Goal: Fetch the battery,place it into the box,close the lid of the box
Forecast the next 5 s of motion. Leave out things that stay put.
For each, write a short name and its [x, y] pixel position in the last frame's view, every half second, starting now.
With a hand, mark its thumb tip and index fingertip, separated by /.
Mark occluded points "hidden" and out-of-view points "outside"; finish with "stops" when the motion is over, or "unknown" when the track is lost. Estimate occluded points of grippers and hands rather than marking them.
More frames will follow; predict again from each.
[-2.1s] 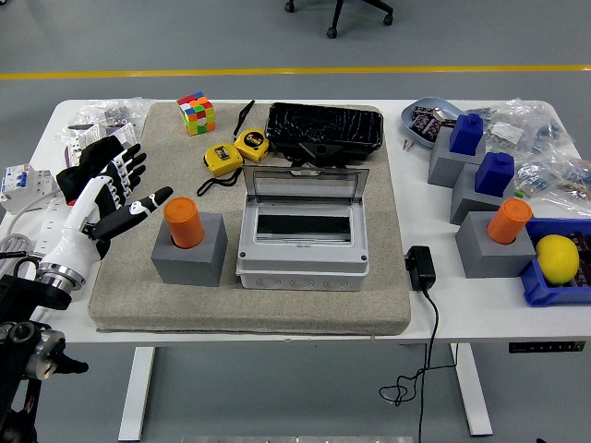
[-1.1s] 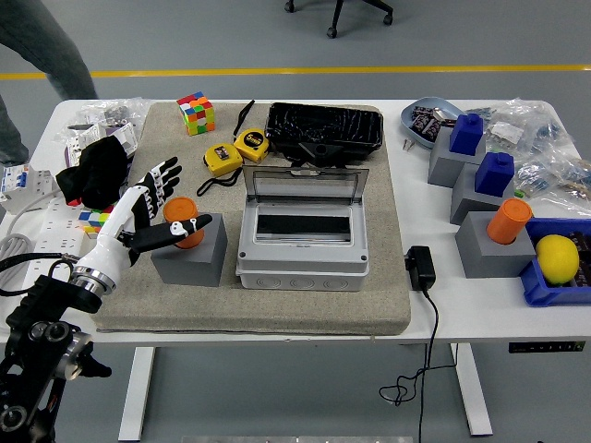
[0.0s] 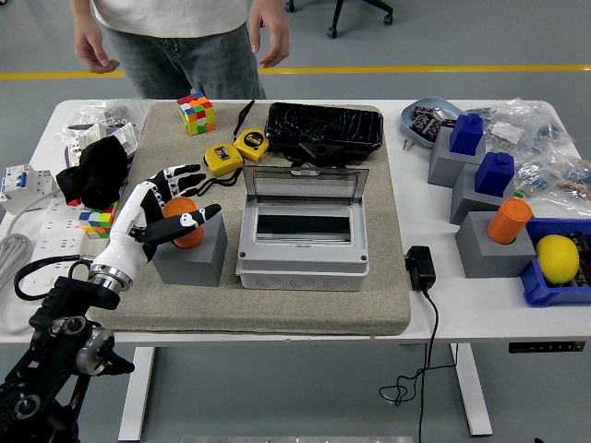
orange cylindrical battery: [184, 222] [184, 222] [183, 222] [182, 223] [178, 226] [174, 225] [165, 223] [159, 217] [165, 191] [238, 193] [305, 225]
Rubik's cube: [197, 113] [197, 113] [197, 113] [197, 113] [197, 113] [205, 101] [210, 92] [206, 93] [200, 104] [198, 110] [204, 116]
left robot hand: [220, 207]/[199, 167] [226, 215]/[204, 171] [227, 220]/[206, 177] [226, 221]/[205, 187] [224, 219]/[200, 200] [221, 217]/[191, 204] [211, 211]/[180, 203] [204, 198]/[172, 194] [215, 173]/[176, 160] [301, 197]/[260, 159] [373, 245]/[338, 190]
human hand on the left: [106, 64]/[117, 65] [177, 25]/[172, 32] [213, 30]/[209, 37] [211, 46]/[206, 53] [200, 64]/[193, 67] [213, 80]/[183, 92] [220, 80]/[193, 95] [217, 82]/[193, 95] [221, 96]/[195, 106] [222, 105]/[198, 114] [220, 102]/[196, 109]
human hand on the right: [255, 51]/[261, 65] [288, 159]/[289, 176] [297, 166]/[291, 190] stops

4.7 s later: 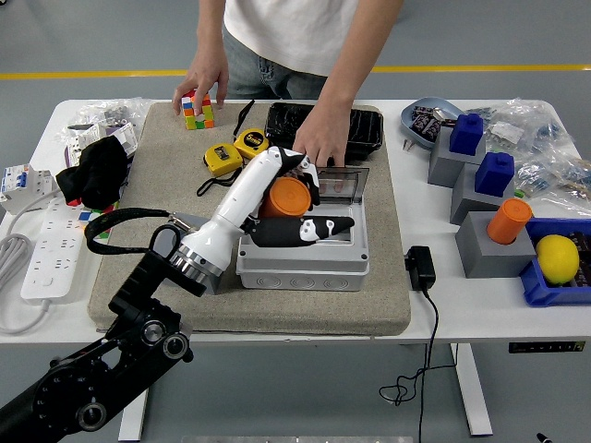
orange cylindrical battery: [284, 204] [319, 239] [318, 236] [302, 225] [305, 216] [311, 209] [308, 210] [310, 220] [318, 228] [328, 228] [330, 227]
Rubik's cube: [198, 110] [208, 121] stops
left robot hand: [353, 221]/[314, 172] [386, 261]/[355, 202] [384, 254]/[354, 200] [367, 240]/[337, 191] [371, 235]/[342, 184] [378, 231]/[350, 177] [377, 228]/[347, 172] [382, 227]/[362, 171] [392, 206]/[386, 151] [379, 175]/[366, 122] [351, 180]/[328, 128]
human hand on the left: [220, 105]/[198, 114] [220, 99]/[195, 106] [212, 76]/[203, 81] [210, 71]/[206, 75] stops

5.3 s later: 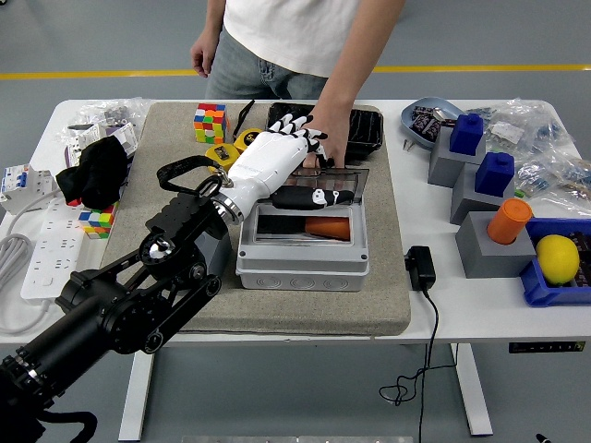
transparent hinged box lid: [306, 185] [306, 193] [305, 212] [304, 221] stops
left robot hand: [353, 196]/[326, 137] [356, 206]/[330, 153] [366, 225]/[343, 170] [335, 185]/[315, 132] [235, 119]/[211, 74] [140, 106]/[103, 69] [133, 131]/[102, 99] [132, 133]/[101, 102] [139, 138]/[108, 107] [146, 144]/[117, 114] [142, 143]/[117, 116]
human hand on the left: [209, 71]/[205, 77] [209, 71]/[205, 77] [193, 61]/[190, 66] [175, 46]/[174, 53] outside outside outside outside outside outside outside
human hand on the right: [296, 162]/[293, 185] [297, 162]/[294, 186] [295, 163]/[295, 189] [258, 130]/[270, 155] [207, 84]/[232, 103] outside outside outside outside outside outside

